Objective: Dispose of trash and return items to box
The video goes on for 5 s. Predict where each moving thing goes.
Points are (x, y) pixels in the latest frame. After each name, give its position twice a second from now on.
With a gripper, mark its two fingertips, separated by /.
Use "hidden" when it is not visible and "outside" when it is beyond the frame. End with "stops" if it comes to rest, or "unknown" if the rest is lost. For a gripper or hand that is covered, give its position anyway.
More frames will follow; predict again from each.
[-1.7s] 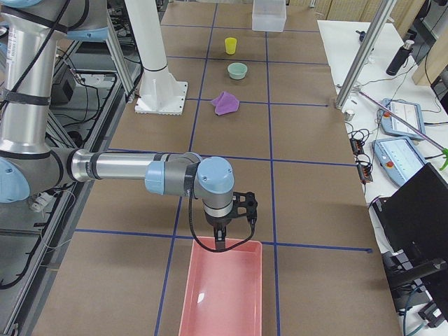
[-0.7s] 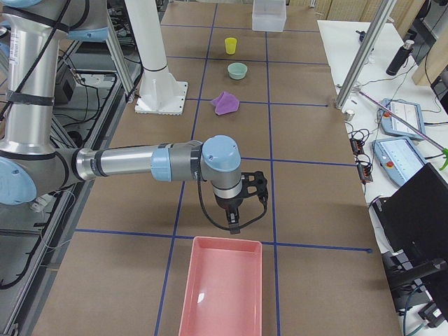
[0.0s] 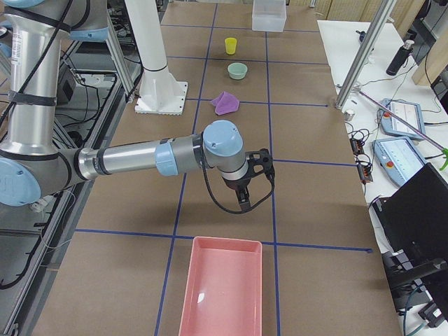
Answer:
yellow cup: (230, 45) (230, 45) (230, 45) (230, 45) (230, 45) (230, 45) (231, 42) (239, 31) (254, 12) (265, 3) (268, 5)
left gripper: outside outside outside (237, 38)/(237, 36) (234, 39)/(234, 37) (231, 41)/(231, 39) (232, 38)/(232, 36) (240, 26)/(240, 24) (255, 7)/(255, 5) outside outside
right gripper: (246, 211)/(245, 206) (245, 197)/(245, 192) (245, 183)/(245, 178) (244, 169)/(244, 165) (245, 168)/(245, 163) (245, 168)/(245, 164) (245, 168)/(245, 164) (247, 163)/(246, 159) (252, 151)/(249, 148) (252, 139)/(249, 136) (250, 133)/(247, 129)

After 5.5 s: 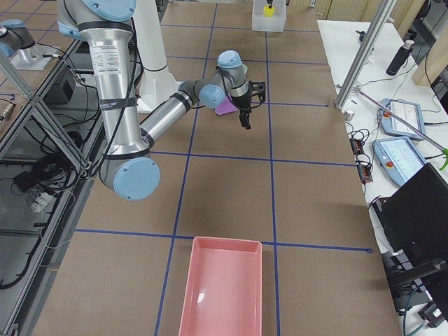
pale green bowl: (237, 71) (237, 71) (237, 71) (237, 71) (237, 71) (237, 71) (237, 71) (237, 71) (239, 68) (252, 42) (264, 18)
left gripper: (270, 8)/(270, 7) (268, 13)/(268, 11) (270, 11)/(270, 9) outside outside (244, 48)/(244, 46) (243, 53)/(243, 51) (240, 60)/(240, 58) (239, 65)/(239, 63) (252, 38)/(252, 36) (265, 15)/(265, 13)

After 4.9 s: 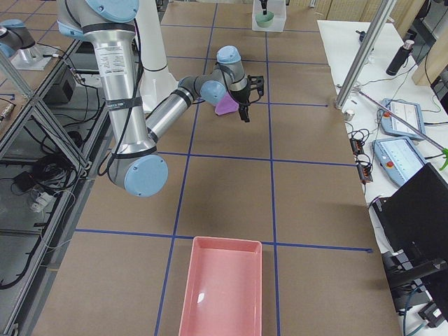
pale green bowl: (264, 19) (266, 11) (268, 3) (268, 4) (269, 9) stops
right gripper: (247, 122)/(242, 119) (246, 121)/(242, 118) (246, 120)/(241, 117) (245, 118)/(240, 115) (244, 115)/(239, 113) (239, 109)/(234, 106) (230, 99)/(224, 96) (227, 96)/(222, 94) (226, 95)/(223, 93) (226, 95)/(223, 93) (233, 90)/(231, 88)

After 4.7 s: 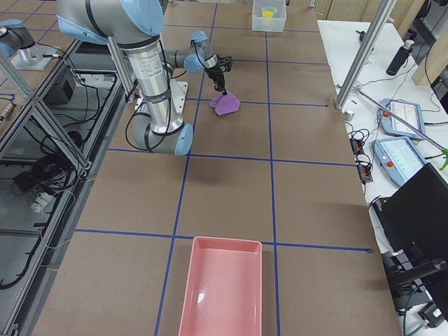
purple cloth: (225, 104) (237, 98) (253, 114) (257, 151) (245, 209) (231, 261) (211, 284) (214, 286) (218, 288) stops
right gripper: (225, 94)/(223, 93) (237, 88)/(235, 86) (256, 102)/(255, 101) (264, 141)/(263, 138) (259, 203)/(257, 200) (250, 260)/(248, 256) (225, 289)/(224, 284) (236, 262)/(235, 256) (246, 234)/(245, 229) (246, 232)/(245, 227) (243, 237)/(242, 231)

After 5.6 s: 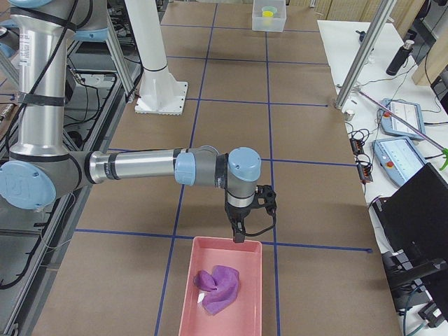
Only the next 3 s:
right gripper: (239, 242)/(238, 237) (238, 244)/(237, 238) (237, 245)/(236, 239) (248, 234)/(247, 228) (260, 210)/(259, 205) (265, 182)/(264, 178) (262, 168)/(261, 164)

